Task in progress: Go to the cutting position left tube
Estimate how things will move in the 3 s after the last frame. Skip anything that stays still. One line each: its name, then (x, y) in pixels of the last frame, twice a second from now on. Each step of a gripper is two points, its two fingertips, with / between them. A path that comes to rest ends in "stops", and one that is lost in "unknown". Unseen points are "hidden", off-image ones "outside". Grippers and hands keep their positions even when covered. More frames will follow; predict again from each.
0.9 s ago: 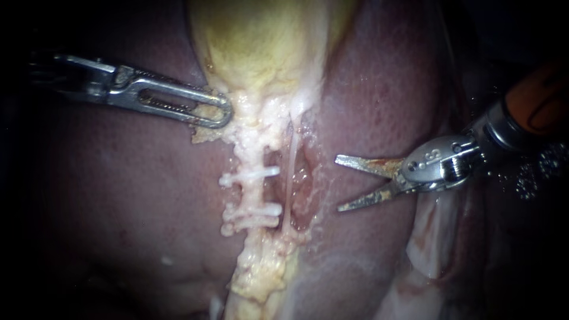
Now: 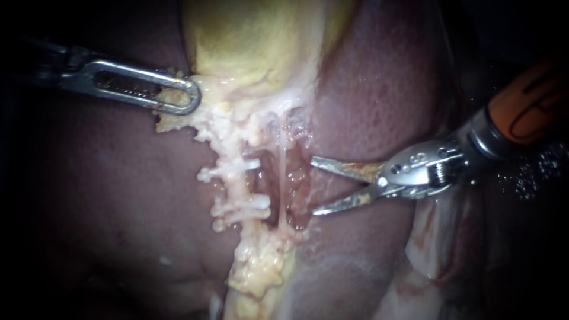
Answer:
white duct with clips: (237, 181) (237, 182) (237, 182) (233, 183) (228, 183) (222, 187) (217, 193)
right gripper: (311, 161)/(313, 212) (284, 166)/(289, 215) (257, 171)/(266, 218) (224, 172)/(231, 217) (187, 170)/(190, 213) (172, 178)/(175, 221) (164, 187)/(166, 231)

